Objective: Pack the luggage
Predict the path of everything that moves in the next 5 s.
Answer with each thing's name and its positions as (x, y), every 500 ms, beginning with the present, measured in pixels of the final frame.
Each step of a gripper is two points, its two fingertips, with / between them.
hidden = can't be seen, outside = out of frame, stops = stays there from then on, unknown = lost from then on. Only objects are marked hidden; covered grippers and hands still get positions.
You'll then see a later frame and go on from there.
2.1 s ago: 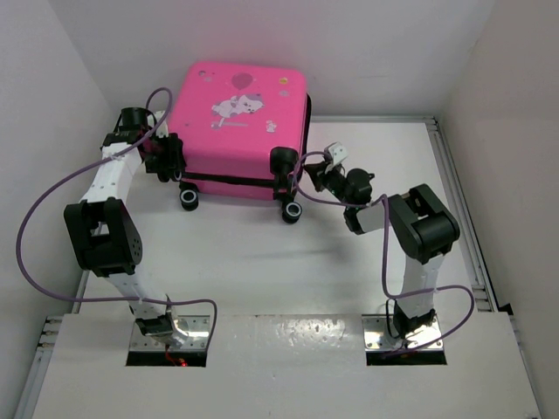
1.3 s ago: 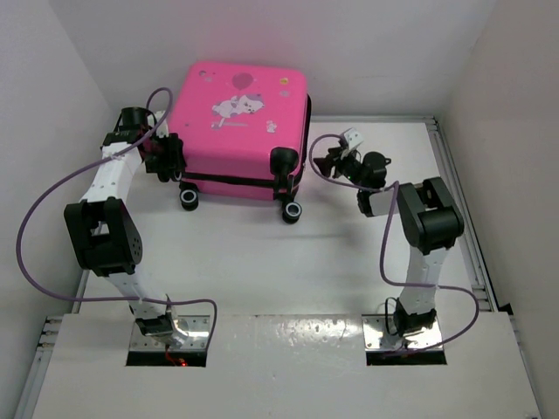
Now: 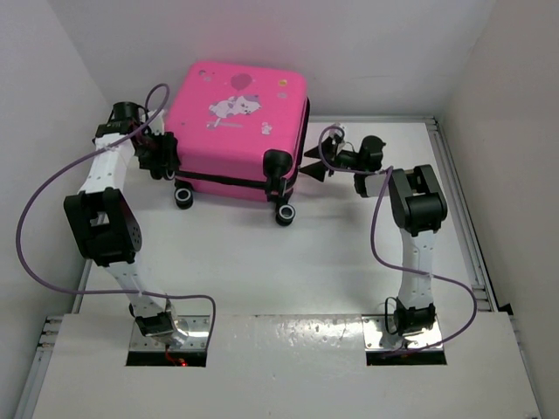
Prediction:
pink hard-shell suitcase: (236, 135) (234, 135) (234, 135) (233, 135) (233, 135) (233, 135) (233, 135) (230, 136) (204, 146) (197, 153) (196, 155)
robot's left gripper: (165, 173)/(179, 173) (163, 172)/(176, 172) (162, 172)/(176, 172) (162, 172)/(176, 172) (161, 171)/(175, 172) (161, 172)/(175, 172) (161, 171)/(175, 171) (146, 167)/(173, 164) (122, 153)/(152, 159) (151, 193)/(170, 210) (156, 219)/(170, 235)
robot's right gripper: (299, 169)/(302, 155) (294, 175)/(296, 163) (297, 190)/(299, 178) (294, 175)/(295, 166) (293, 174)/(293, 174) (299, 163)/(299, 163) (306, 137)/(306, 137) (296, 147)/(296, 147) (251, 181)/(251, 181) (241, 191)/(241, 191) (247, 195)/(247, 195)

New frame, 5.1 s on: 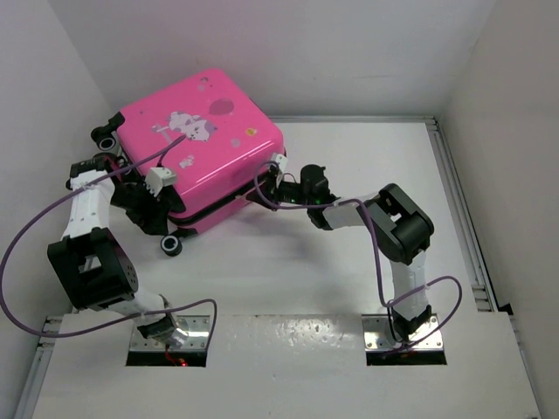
pink hard-shell suitcase: (196, 155) (196, 155) (196, 155) (196, 155) (195, 153) (194, 152) (194, 152) (194, 152) (193, 146) (189, 142) (187, 141)
robot's left gripper: (155, 217)/(169, 233) (155, 214)/(170, 230) (155, 213)/(170, 228) (155, 213)/(171, 228) (155, 213)/(171, 229) (156, 216)/(172, 231) (153, 200)/(171, 216) (161, 205)/(171, 214) (151, 199)/(164, 206) (142, 200)/(156, 206) (129, 198)/(145, 205)
robot's right gripper: (247, 197)/(247, 197) (241, 204)/(247, 191) (238, 208)/(243, 201) (233, 209)/(239, 202) (232, 204)/(237, 199) (236, 192)/(236, 192) (236, 191)/(236, 191) (237, 192)/(237, 192) (266, 170)/(266, 170) (275, 153)/(275, 153) (275, 157)/(275, 157)

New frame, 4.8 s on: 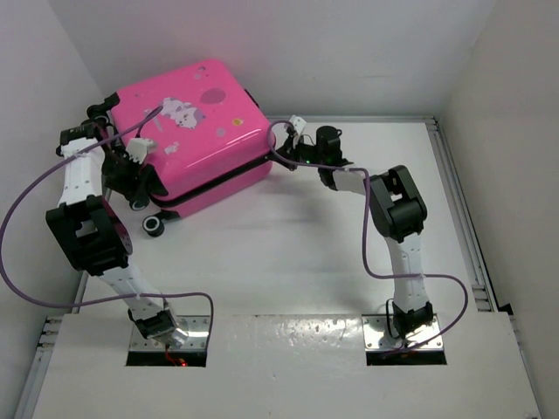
pink hard-shell suitcase: (187, 141) (187, 141) (186, 141) (186, 141) (186, 141) (186, 141) (186, 141) (196, 137) (213, 136) (230, 134) (240, 132)
robot's left gripper: (132, 199)/(147, 205) (129, 198)/(145, 205) (128, 198)/(143, 205) (131, 193)/(147, 200) (129, 154)/(160, 175) (91, 153)/(111, 150) (92, 148)/(117, 141) (107, 143)/(131, 145) (133, 132)/(154, 143) (138, 115)/(158, 132) (156, 118)/(173, 137)
robot's right gripper: (271, 154)/(271, 154) (282, 152)/(282, 152) (269, 122)/(269, 122) (265, 126)/(265, 126) (269, 132)/(269, 132) (266, 125)/(266, 125) (263, 131)/(263, 131) (264, 139)/(264, 139) (282, 154)/(282, 154) (289, 157)/(289, 157) (301, 111)/(301, 111)

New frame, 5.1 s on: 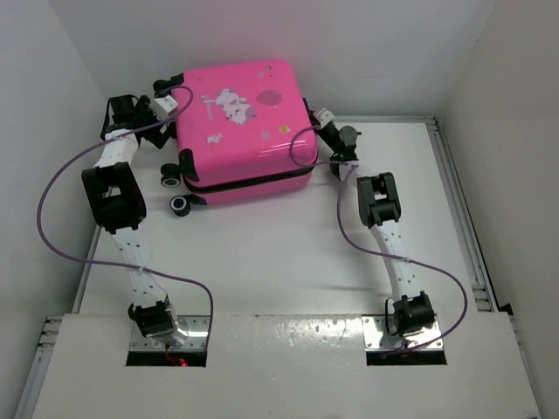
pink hard-shell suitcase: (242, 133) (242, 133) (203, 140) (167, 151) stops
robot's left gripper: (155, 117)/(173, 135) (153, 127)/(176, 139) (115, 91)/(149, 96) (170, 155)/(196, 171) (152, 174)/(183, 185) (155, 181)/(185, 194) (155, 182)/(185, 195) (154, 179)/(184, 192) stops
robot's right gripper: (300, 108)/(300, 108) (306, 132)/(323, 123) (268, 174)/(276, 169) (264, 191)/(272, 174) (249, 197)/(252, 193) (227, 194)/(230, 188) (230, 188)/(233, 183) (232, 186)/(238, 177) (229, 180)/(235, 171) (230, 179)/(236, 170) (227, 180)/(230, 176)

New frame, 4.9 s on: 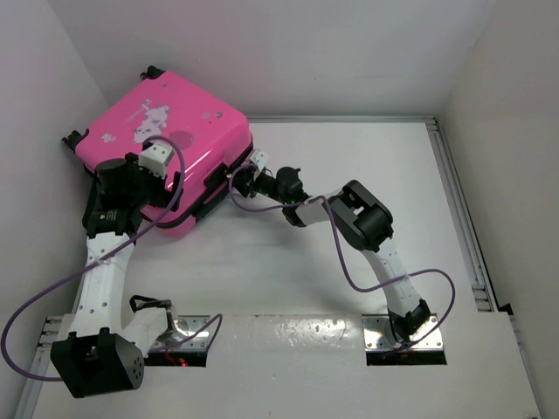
pink hard-shell suitcase: (164, 152) (164, 152) (164, 152) (164, 150) (164, 145) (164, 142) (164, 141) (163, 150) (165, 152) (163, 147) (157, 142)
robot's left gripper: (154, 177)/(183, 190) (163, 183)/(190, 201) (210, 210)/(225, 229) (208, 199)/(224, 215) (216, 194)/(232, 208) (215, 190)/(235, 205) (217, 194)/(220, 196) (210, 205)/(213, 207) (203, 215)/(205, 217) (187, 211)/(188, 214) (187, 207)/(189, 210)
robot's right gripper: (227, 180)/(230, 175) (227, 179)/(227, 179) (231, 178)/(231, 178) (233, 174)/(233, 174) (236, 169)/(236, 169) (240, 165)/(240, 165) (241, 164)/(241, 164) (243, 169)/(243, 169) (259, 164)/(259, 164) (255, 146)/(255, 146) (246, 136)/(246, 136)

